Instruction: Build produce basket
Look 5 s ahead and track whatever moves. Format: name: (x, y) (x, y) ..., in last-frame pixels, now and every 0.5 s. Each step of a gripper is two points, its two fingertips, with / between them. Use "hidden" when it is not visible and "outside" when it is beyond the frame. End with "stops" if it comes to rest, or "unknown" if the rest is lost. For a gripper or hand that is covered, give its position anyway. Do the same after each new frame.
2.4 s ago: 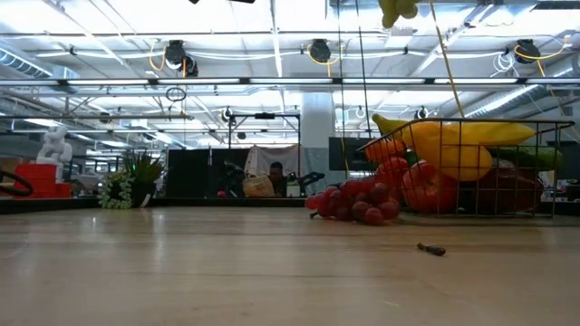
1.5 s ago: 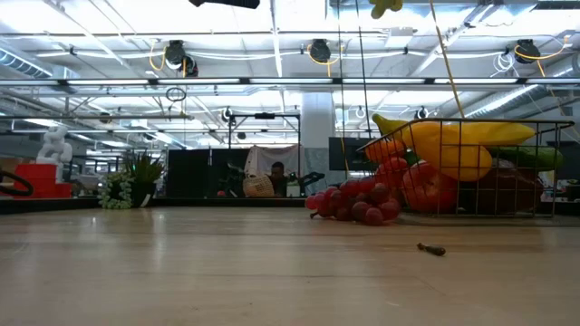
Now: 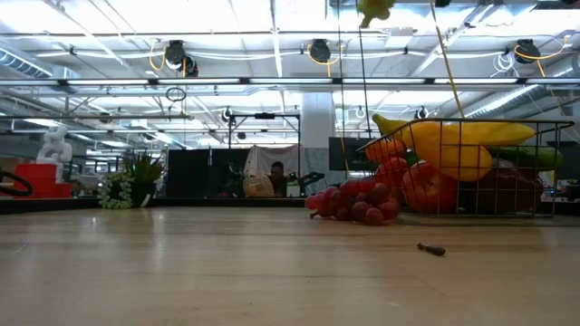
green grape bunch: (375, 5) (402, 31) (428, 58) (435, 88) (436, 114) (433, 125) (429, 131) (425, 140) stops
robot's left gripper: outside outside outside outside outside outside outside outside outside outside (278, 15)/outside
robot's right gripper: outside outside (434, 25)/(435, 25) (438, 55)/(438, 55) (438, 81)/(439, 80) (442, 99)/(443, 99) (433, 105)/(433, 105) (428, 109)/(431, 108) (425, 107)/(432, 103) (417, 81)/(425, 77) (414, 62)/(422, 58)

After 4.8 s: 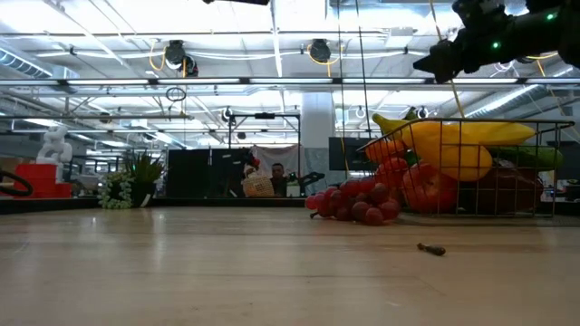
red grape bunch: (355, 201) (355, 201) (355, 201) (355, 201) (356, 201) (361, 200) (356, 193) (345, 148) (324, 70) (285, 27) (282, 34)
robot's left gripper: outside (289, 65)/(296, 51) (294, 166)/(302, 172) (302, 205)/(312, 216) (314, 211)/(323, 219) (315, 218)/(317, 221) (310, 203)/(310, 204) (313, 150)/(314, 151) (302, 65)/(303, 65) (272, 18)/(273, 18) (269, 16)/(269, 16)
robot's right gripper: (415, 66)/(423, 63) (414, 58)/(422, 54) (414, 59)/(421, 55) (414, 60)/(421, 55) (414, 60)/(421, 55) (414, 60)/(421, 55) (414, 60)/(421, 55) (414, 60)/(421, 55) (414, 60)/(421, 55) (414, 59)/(421, 55) (401, 29)/(402, 28)

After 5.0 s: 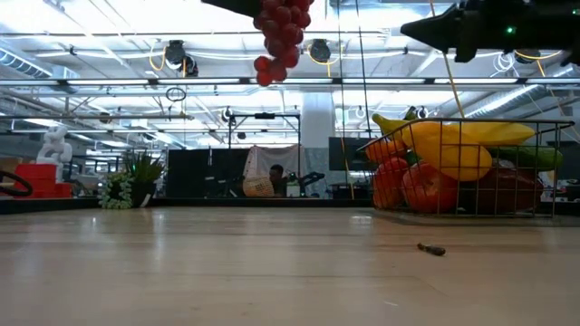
red grape bunch: (282, 34) (282, 24) (288, 10) (285, 9) (286, 4) hidden hidden (304, 0) (356, 12) (409, 32) (451, 78)
robot's left gripper: (269, 16)/(269, 16) outside outside outside outside outside outside outside (325, 6)/(328, 6) (383, 33)/(385, 33) (424, 70)/(427, 69)
robot's right gripper: (401, 29)/(402, 28) (400, 31)/(400, 31) (400, 31)/(400, 31) (400, 32)/(400, 32) (400, 32)/(400, 32) (400, 32)/(400, 32) (400, 32)/(400, 32) (404, 22)/(404, 22) outside outside outside

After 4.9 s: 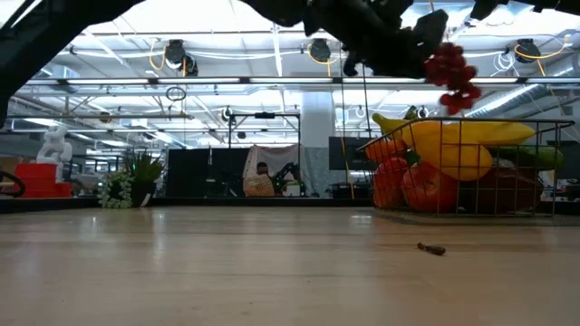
red grape bunch: (451, 75) (450, 91) (449, 107) (438, 114) (436, 120) stops
robot's left gripper: (415, 70)/(418, 69) (434, 77)/(437, 76) (420, 104)/(423, 104) (404, 118)/(406, 119) (395, 107)/(408, 109) (349, 31)/(364, 26) (284, 33)/(296, 28) (272, 7)/outside (268, 16)/outside (253, 27)/(254, 17) (210, 37)/(210, 36)
robot's right gripper: outside outside outside outside outside outside outside outside (469, 19)/(469, 19) (477, 25)/(477, 25) (477, 31)/(477, 31)

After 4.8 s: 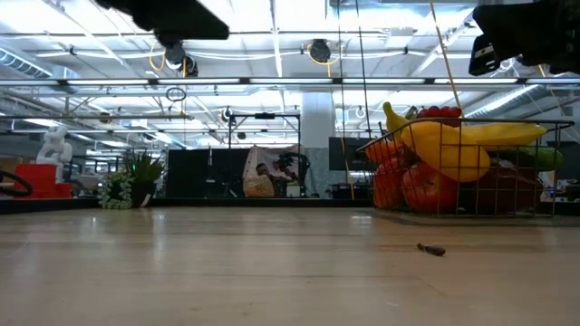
robot's left gripper: (234, 34)/(234, 30) (187, 34)/(187, 32) (189, 19)/(189, 18) (196, 17)/(196, 16) (198, 15)/(197, 13) (199, 7)/(199, 6) (199, 7)/(199, 6) (173, 27)/(173, 26) (143, 66)/(143, 66) (126, 69)/(125, 68) (155, 95)/(154, 95)
robot's right gripper: (477, 26)/(477, 26) (490, 23)/(490, 23) (473, 47)/(473, 47) (468, 57)/(468, 57) (484, 53)/(484, 53) (481, 64)/(481, 64) (482, 75)/(482, 75) stops

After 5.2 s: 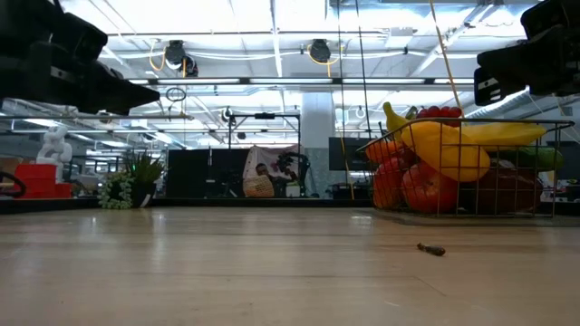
robot's left gripper: (159, 95)/(159, 95) (156, 100)/(156, 100) (147, 92)/(147, 92) (145, 84)/(144, 84) stops

